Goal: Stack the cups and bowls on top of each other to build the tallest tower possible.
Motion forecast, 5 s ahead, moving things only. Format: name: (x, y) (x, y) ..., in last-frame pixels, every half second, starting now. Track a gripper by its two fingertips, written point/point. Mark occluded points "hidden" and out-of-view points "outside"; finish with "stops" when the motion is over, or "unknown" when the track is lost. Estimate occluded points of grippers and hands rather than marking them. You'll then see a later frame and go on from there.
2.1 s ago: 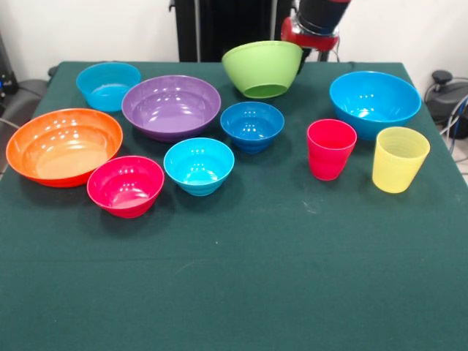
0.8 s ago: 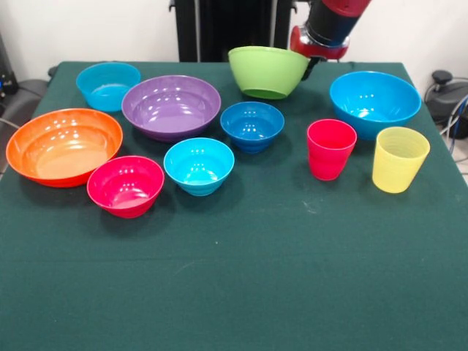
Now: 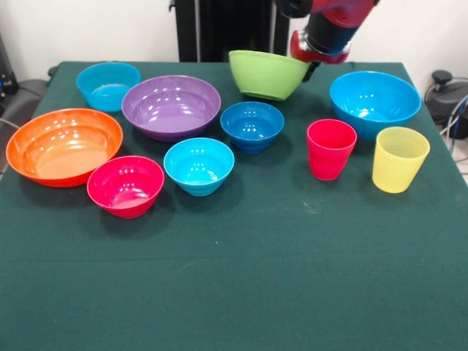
green bowl: (269, 73) (271, 75) (273, 77) (273, 77) (270, 77) (267, 78) (266, 78) (266, 79) (269, 81) (279, 86) (282, 89)
gripper: (302, 80)/(300, 80) (305, 82)/(303, 82) (309, 86)/(307, 86) (309, 85)/(307, 85) (309, 88)/(306, 88) (306, 88)/(303, 88) (306, 87)/(303, 87) (306, 86)/(304, 86) (310, 86)/(307, 86) (321, 85)/(319, 85) (324, 82)/(324, 82)

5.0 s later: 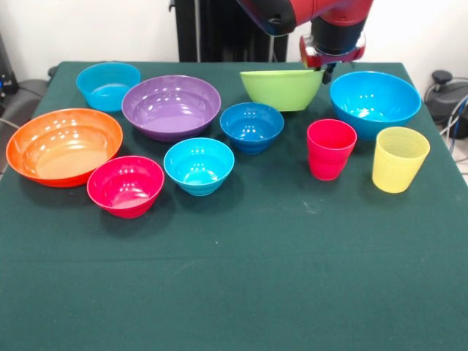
green bowl: (282, 89) (282, 89) (284, 89) (285, 90) (285, 88) (284, 81) (282, 74) (287, 70) (308, 63) (322, 56) (319, 56)
gripper: (324, 82)/(324, 82) (324, 82)/(324, 82) (324, 78)/(324, 78) (324, 74)/(324, 74) (322, 68)/(322, 68) (318, 58)/(318, 58) (315, 50)/(315, 50) (320, 47)/(320, 47) (338, 40)/(338, 40) (355, 33)/(355, 33) (350, 34)/(350, 34)

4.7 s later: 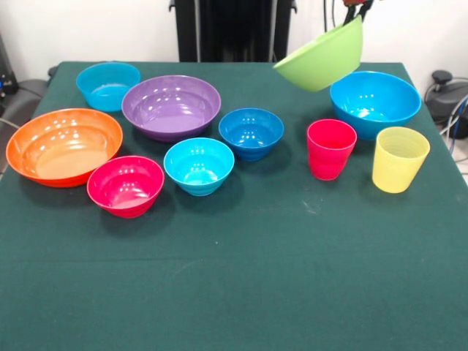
green bowl: (322, 56) (318, 56) (313, 58) (306, 59) (298, 58) (285, 54) (283, 51) (284, 49) (279, 45) (266, 44) (257, 56)
gripper: (352, 34)/(352, 34) (350, 34)/(350, 34) (341, 37)/(341, 37) (330, 39)/(330, 39) (315, 39)/(315, 39) (303, 36)/(303, 36) (297, 35)/(297, 35) (298, 37)/(298, 37) (292, 37)/(292, 37) (273, 38)/(273, 38) (266, 51)/(266, 51)

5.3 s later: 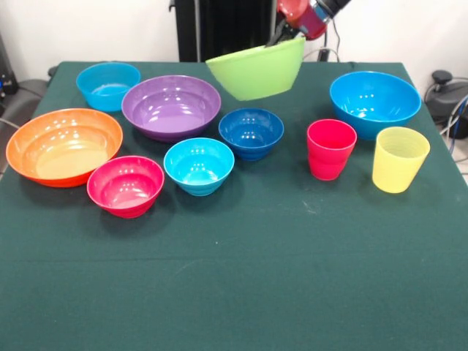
green bowl: (257, 68) (253, 80) (254, 81) (255, 80) (254, 75) (247, 72) (242, 70) (235, 68) (233, 68) (235, 71) (235, 72)
gripper: (266, 61)/(266, 61) (263, 70)/(263, 70) (261, 71)/(261, 71) (265, 73)/(265, 73) (265, 69)/(265, 69) (256, 65)/(256, 65) (257, 64)/(257, 64) (254, 65)/(254, 65) (252, 66)/(252, 66) (258, 69)/(258, 69) (262, 74)/(262, 74)

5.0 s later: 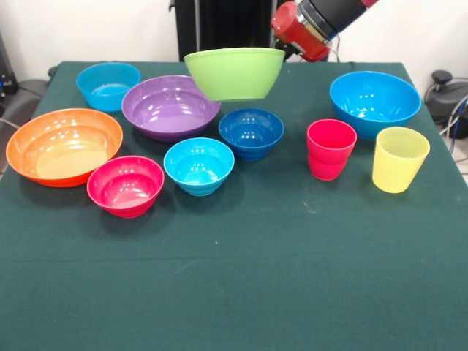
green bowl: (235, 72) (235, 71) (238, 73) (246, 76) (253, 74) (257, 69) (265, 69) (271, 69) (269, 70) (267, 72) (268, 76)
gripper: (262, 74)/(262, 74) (266, 72)/(266, 72) (269, 67)/(269, 67) (278, 68)/(278, 68) (289, 63)/(289, 63) (293, 58)/(293, 58) (300, 56)/(300, 56) (309, 56)/(309, 56) (305, 56)/(305, 56) (304, 59)/(304, 59) (307, 61)/(307, 61)

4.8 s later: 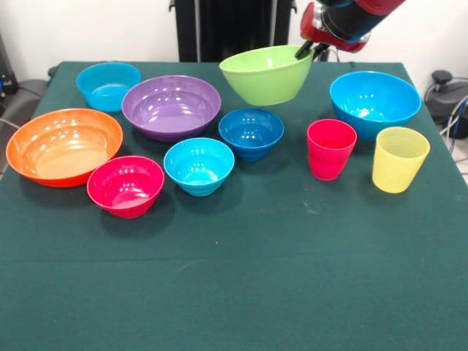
green bowl: (266, 74) (270, 79) (271, 85) (272, 85) (271, 85) (267, 86) (261, 86) (260, 86) (260, 86) (254, 88) (244, 90)
gripper: (305, 61)/(305, 61) (307, 62)/(307, 62) (309, 67)/(309, 67) (309, 67)/(309, 67) (309, 67)/(309, 67) (303, 67)/(303, 67) (297, 67)/(297, 67) (297, 67)/(297, 67) (297, 67)/(297, 67) (291, 69)/(291, 69) (281, 72)/(281, 72)

